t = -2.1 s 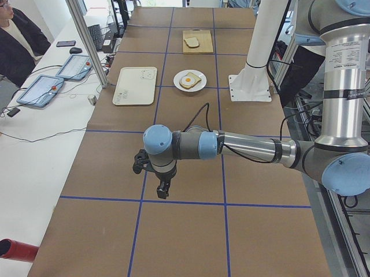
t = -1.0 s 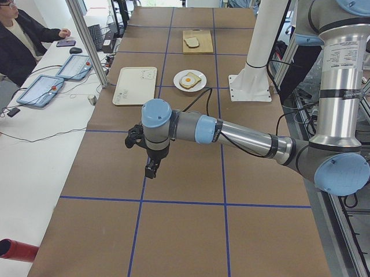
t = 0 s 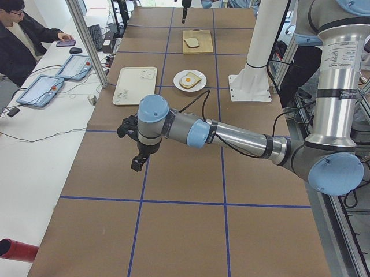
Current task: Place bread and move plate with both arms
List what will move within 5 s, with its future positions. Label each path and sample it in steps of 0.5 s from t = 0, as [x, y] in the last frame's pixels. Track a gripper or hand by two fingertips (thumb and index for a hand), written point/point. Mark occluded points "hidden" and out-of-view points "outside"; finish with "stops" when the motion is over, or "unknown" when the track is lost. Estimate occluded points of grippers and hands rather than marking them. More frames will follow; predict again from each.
plain bread slice: [191, 42] [191, 42] [191, 42] [191, 42] [191, 42] [192, 42] [192, 41] [193, 40] [189, 39] [185, 43] [180, 51]
robot's right gripper: [183, 24]/[183, 20] [187, 34]/[187, 31] [191, 38]/[190, 35] [193, 39]/[192, 37] [193, 40]/[193, 38] [194, 39]/[193, 39] [195, 38]/[195, 38] [195, 35]/[195, 35] [193, 32]/[193, 32] [187, 31]/[187, 31] [181, 40]/[181, 40]

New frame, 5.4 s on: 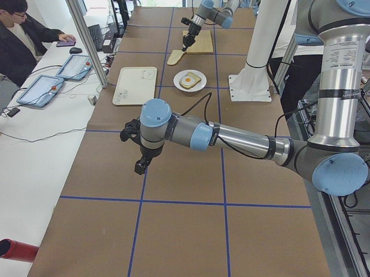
plain bread slice: [175, 57] [182, 66] [188, 75] [190, 78] stops
human hand on the right: [65, 41]/[73, 40] [64, 41]/[71, 40] [62, 40]/[69, 39] [61, 41]/[68, 40] [61, 41]/[69, 40] [61, 42]/[69, 40] [61, 42]/[68, 40] [60, 42]/[68, 40] [61, 41]/[68, 40] [52, 48]/[58, 46] [41, 56]/[46, 54]
robot's left gripper: [143, 172]/[155, 155] [143, 172]/[155, 155] [143, 172]/[155, 155] [143, 172]/[155, 155] [138, 164]/[153, 149] [139, 139]/[152, 125] [159, 113]/[166, 98] [180, 100]/[182, 85] [196, 94]/[196, 80] [199, 92]/[198, 81] [199, 91]/[197, 82]
robot's right gripper: [183, 52]/[183, 52] [189, 67]/[189, 67] [196, 73]/[197, 73] [191, 70]/[195, 69] [173, 53]/[179, 49] [164, 31]/[167, 25] [173, 13]/[173, 7] [185, 6]/[183, 1] stops

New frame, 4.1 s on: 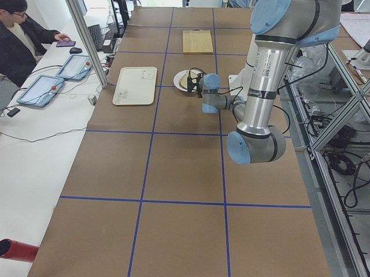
plain bread slice: [190, 80] [190, 80] [190, 80] [190, 80] [190, 79] [186, 74] [183, 69] [174, 68] [158, 73] [142, 77] [132, 80]
white round plate: [190, 81] [190, 81] [190, 81] [190, 81] [190, 81] [186, 76] [183, 71] [174, 71] [158, 75] [143, 80] [133, 83]
toast with fried egg: [190, 81] [190, 81] [190, 81] [190, 81] [190, 81] [186, 76] [183, 71] [174, 70] [158, 75] [142, 80] [132, 83]
human hand on the right: [61, 41]/[68, 40] [49, 50]/[55, 48] [41, 56]/[46, 54] [41, 56]/[45, 55] [41, 57]/[45, 55] outside outside outside outside outside outside
robot's left gripper: [198, 93]/[197, 80] [199, 92]/[198, 82] [199, 91]/[197, 83] [199, 92]/[197, 84] [197, 90]/[196, 84] [196, 86]/[196, 84] [196, 79]/[196, 78] [177, 74]/[176, 73] [150, 79]/[150, 78] [143, 83]/[143, 83] [148, 87]/[145, 80]

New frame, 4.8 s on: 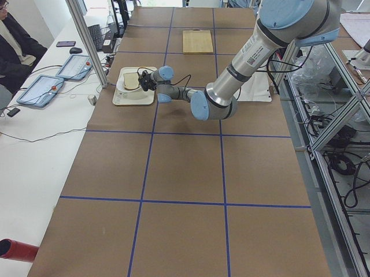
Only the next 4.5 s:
human hand on the right: outside outside outside outside outside outside [37, 17]/[40, 20] [34, 25]/[38, 27] [31, 33]/[35, 34] [27, 40]/[33, 42]
robot's left gripper: [145, 84]/[144, 82] [154, 90]/[150, 77] [152, 95]/[150, 81] [138, 120]/[144, 107] [130, 155]/[142, 143] [143, 190]/[154, 171] [150, 200]/[159, 180] [157, 200]/[166, 180] [163, 201]/[171, 181] [168, 203]/[176, 183]

